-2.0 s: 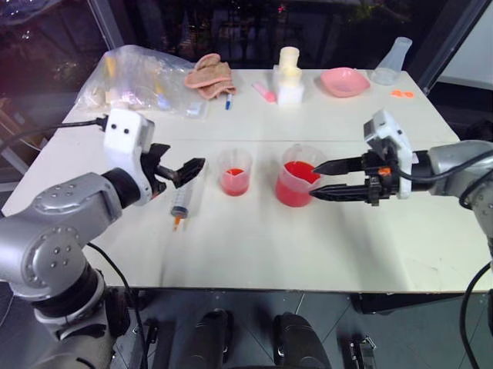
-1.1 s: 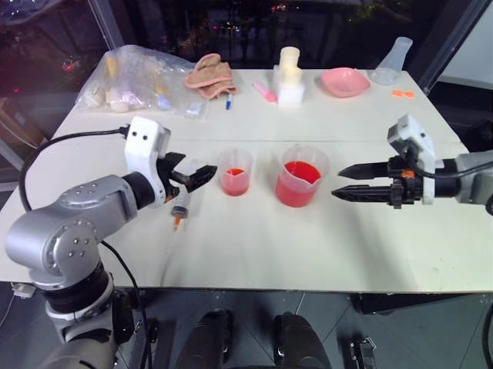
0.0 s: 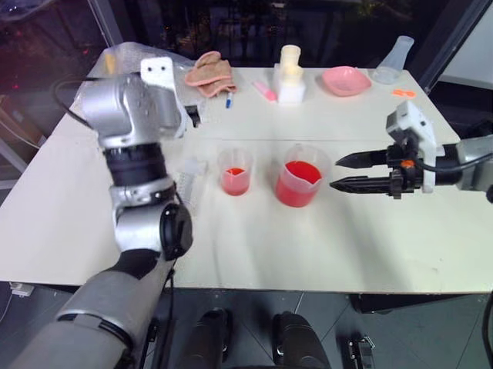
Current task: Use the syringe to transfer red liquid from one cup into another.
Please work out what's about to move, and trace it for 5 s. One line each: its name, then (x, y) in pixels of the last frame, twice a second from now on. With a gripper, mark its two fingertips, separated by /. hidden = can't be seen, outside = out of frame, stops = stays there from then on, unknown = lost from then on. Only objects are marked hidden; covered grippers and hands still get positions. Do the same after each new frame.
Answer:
clear syringe with orange tip: (184, 190) (184, 190) (184, 190) (186, 184) (189, 175) (192, 165) (191, 95) (229, 65) (289, 62) (306, 112) (319, 130)
left gripper: (168, 111)/(196, 108) (171, 148)/(204, 152) (168, 166)/(198, 171) (172, 173)/(199, 177) (177, 172)/(201, 174) (182, 171)/(202, 171) (179, 100)/(202, 101) (220, 69)/(243, 74) (283, 63)/(307, 73) (301, 112)/(318, 125) (314, 127)/(332, 142)
right gripper: (335, 163)/(329, 184) (333, 164)/(328, 186) (335, 167)/(329, 188) (337, 170)/(331, 190) (341, 174)/(334, 194) (345, 178)/(337, 198) (352, 181)/(342, 201) (350, 155)/(337, 175) (346, 115)/(330, 134) (357, 88)/(337, 100) (342, 90)/(320, 101)

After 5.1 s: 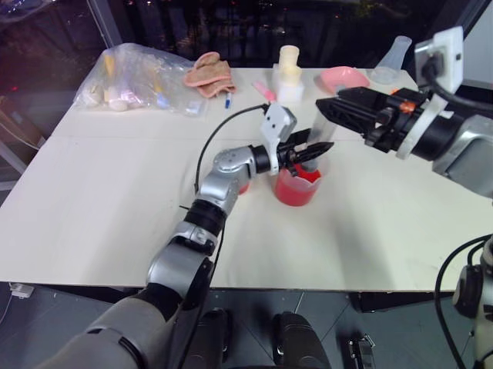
clear syringe with orange tip: (321, 132) (323, 137) (323, 139) (322, 139) (318, 139) (317, 138) (316, 136) (315, 133) (316, 130) (315, 118) (283, 82)
left gripper: (317, 128)/(334, 144) (318, 134)/(336, 149) (318, 135)/(335, 151) (317, 137)/(334, 152) (312, 138)/(330, 154) (310, 137)/(328, 152) (309, 136)/(326, 151) (308, 136)/(326, 151) (308, 134)/(326, 150) (307, 125)/(326, 138) (272, 93)/(295, 102)
right gripper: (337, 92)/(315, 102) (348, 92)/(326, 100) (347, 97)/(324, 106) (338, 101)/(314, 110) (324, 102)/(314, 106) (321, 99)/(312, 102) (320, 95)/(311, 98) (320, 91)/(311, 94) (323, 85)/(309, 90) (346, 71)/(318, 84) (342, 84)/(318, 96)

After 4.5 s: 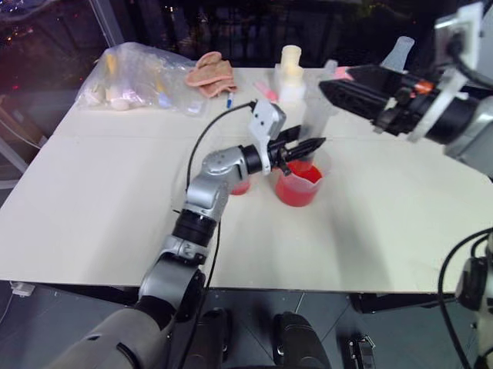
clear syringe with orange tip: (315, 118) (283, 82) (253, 61) (241, 91) (243, 96) (243, 101) (241, 105) (236, 106) (233, 112) (229, 118) (224, 121)
left gripper: (307, 125)/(326, 138) (272, 93)/(295, 102) (241, 74)/(267, 79) (230, 103)/(252, 106) (232, 109)/(254, 112) (233, 114)/(255, 116) (231, 117)/(253, 119) (227, 116)/(249, 118) (225, 120)/(248, 123) (221, 125)/(244, 127) (217, 127)/(240, 129)
right gripper: (346, 71)/(318, 84) (342, 84)/(318, 96) (334, 89)/(313, 100) (306, 65)/(286, 78) (284, 66)/(264, 79) (270, 64)/(250, 75) (255, 57)/(236, 68) (232, 56)/(220, 61) (229, 65)/(219, 70) (223, 74)/(215, 77) (218, 79)/(210, 83)

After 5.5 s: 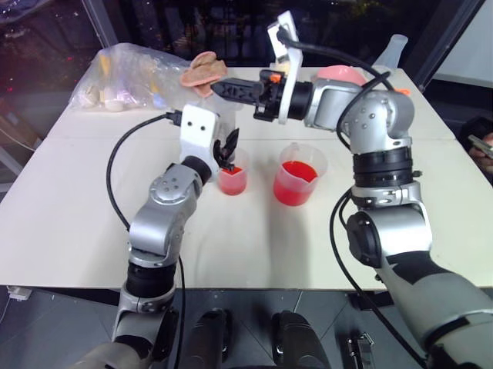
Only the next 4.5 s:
clear syringe with orange tip: (223, 122) (228, 122) (238, 114) (233, 106) (197, 121) (179, 139) (182, 152) (185, 166) (191, 174) (193, 174)
left gripper: (215, 125)/(239, 128) (220, 126)/(244, 129) (230, 120)/(254, 123) (223, 112)/(248, 114) (187, 127)/(211, 128) (168, 142)/(191, 141) (160, 142)/(188, 144) (152, 143)/(184, 147) (153, 152)/(185, 161) (156, 154)/(191, 165)
right gripper: (217, 81)/(210, 85) (222, 82)/(215, 86) (249, 82)/(241, 87) (288, 89)/(280, 93) (292, 99)/(286, 102) (293, 109)/(287, 111) (297, 113)/(287, 117) (301, 117)/(287, 123) (306, 140)/(290, 153) (311, 181)/(302, 205)

